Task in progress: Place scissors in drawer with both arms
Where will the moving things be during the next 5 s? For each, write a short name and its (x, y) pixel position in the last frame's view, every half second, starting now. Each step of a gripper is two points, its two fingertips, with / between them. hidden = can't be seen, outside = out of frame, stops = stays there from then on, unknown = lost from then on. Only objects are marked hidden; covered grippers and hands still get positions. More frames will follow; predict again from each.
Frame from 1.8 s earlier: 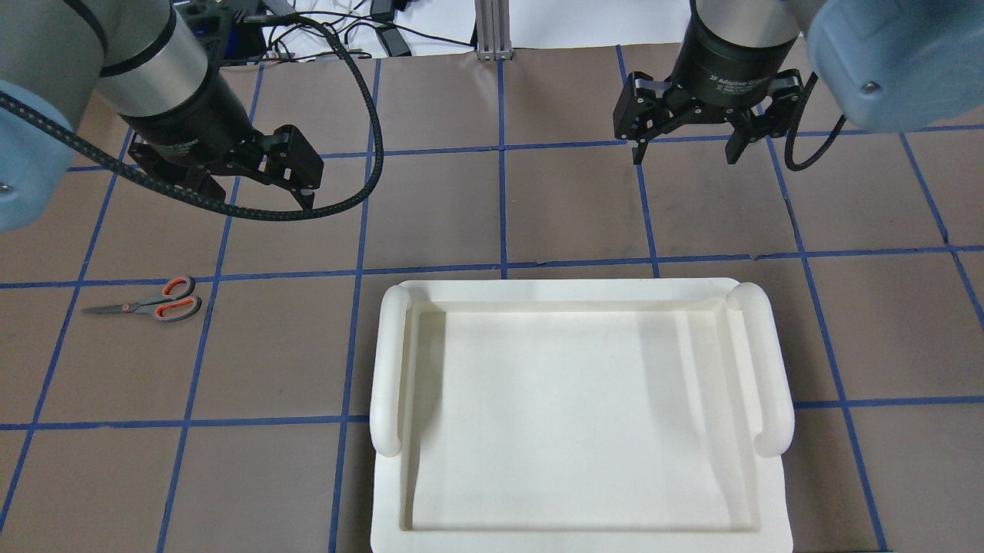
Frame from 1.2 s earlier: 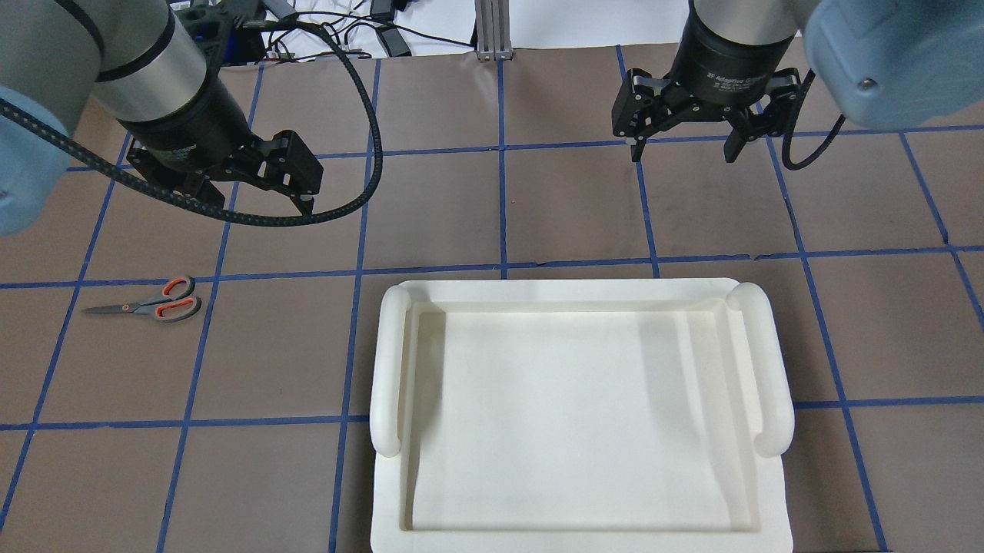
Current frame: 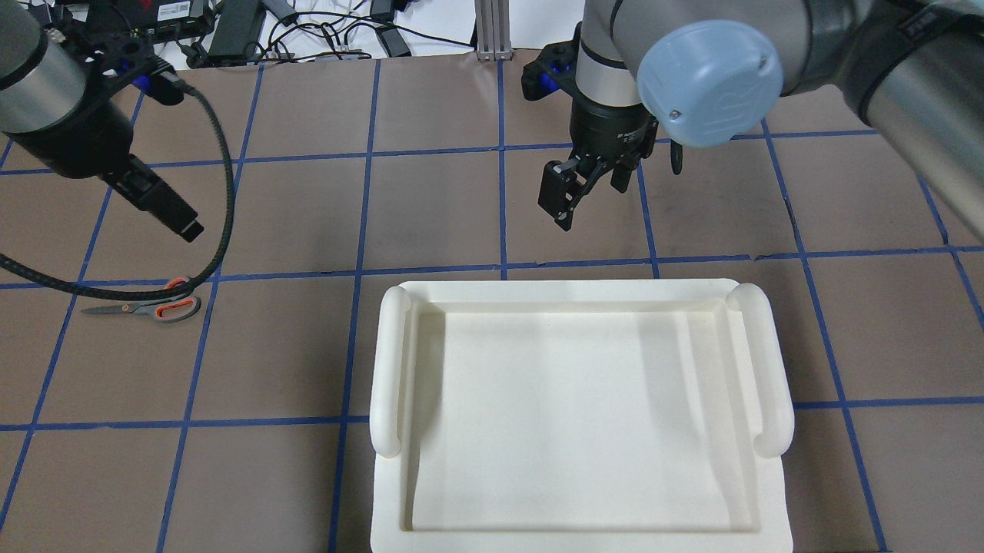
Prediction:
wooden drawer with white handle: hidden hidden hidden hidden hidden hidden hidden hidden (553, 315) (552, 297) (553, 278)
robot's left gripper: (108, 214)/(140, 259) (67, 249)/(66, 302) (89, 253)/(75, 304) (117, 252)/(101, 301) (142, 271)/(127, 319) (144, 279)/(131, 328) (145, 287)/(132, 331) (152, 290)/(140, 328) (148, 294)/(141, 315) (145, 294)/(140, 310) (140, 286)/(134, 302)
robot's right gripper: (554, 241)/(593, 199) (527, 263)/(549, 217) (519, 289)/(522, 244) (548, 287)/(537, 245) (555, 299)/(544, 259) (557, 307)/(547, 271) (555, 308)/(546, 277) (557, 284)/(550, 256) (556, 251)/(549, 225) (553, 229)/(546, 205) (559, 215)/(551, 193)

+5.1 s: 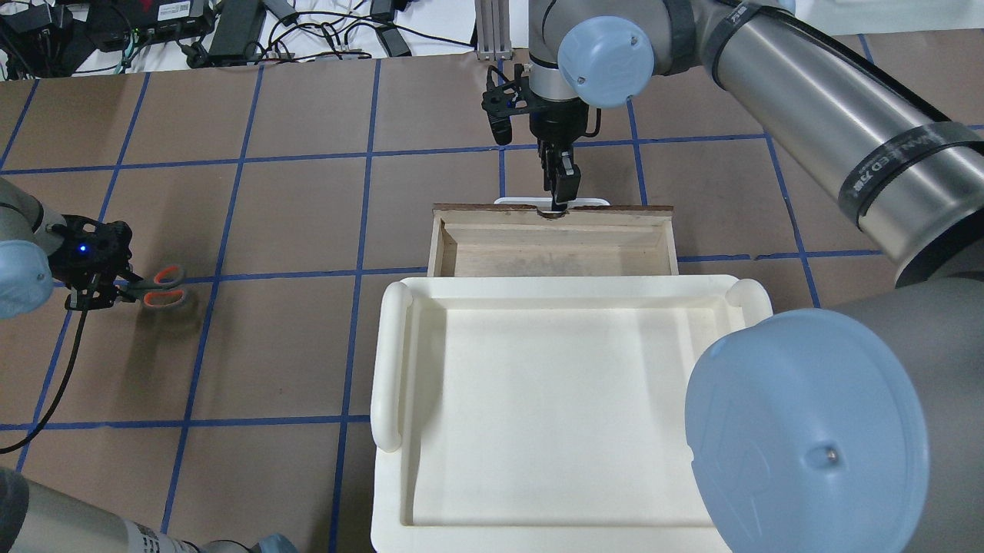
orange and grey scissors: (137, 290) (126, 247) (169, 204) (244, 181) (302, 177) (411, 198) (505, 233) (546, 259) (553, 266) (559, 275) (560, 276)
robot's left gripper: (137, 281)/(131, 297) (126, 238)/(119, 255) (159, 194)/(151, 212) (236, 173)/(230, 191) (310, 174)/(310, 192) (411, 194)/(415, 212) (491, 231)/(496, 248) (530, 257)/(536, 275) (537, 271)/(542, 289) (540, 271)/(548, 300) (533, 260)/(544, 299)
robot's right gripper: (560, 212)/(552, 190) (556, 204)/(549, 184) (555, 199)/(548, 180) (563, 173)/(555, 146) (580, 152)/(584, 111) (610, 179)/(649, 129) (619, 201)/(689, 174) (643, 191)/(725, 180) (655, 182)/(738, 177) stops

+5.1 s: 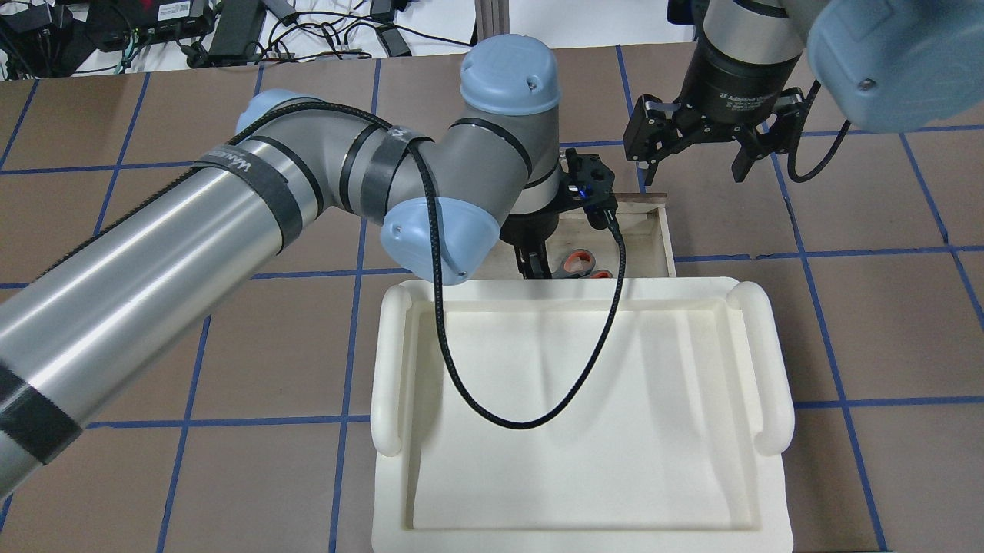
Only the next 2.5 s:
robot's left gripper: (525, 255)/(535, 294) (441, 216)/(448, 258) (284, 167)/(293, 210) (208, 157)/(235, 195) (215, 163)/(284, 173) (204, 169)/(284, 162)
robot's right gripper: (649, 178)/(733, 175) (635, 173)/(718, 177) (634, 172)/(716, 177) (633, 164)/(716, 170) stops

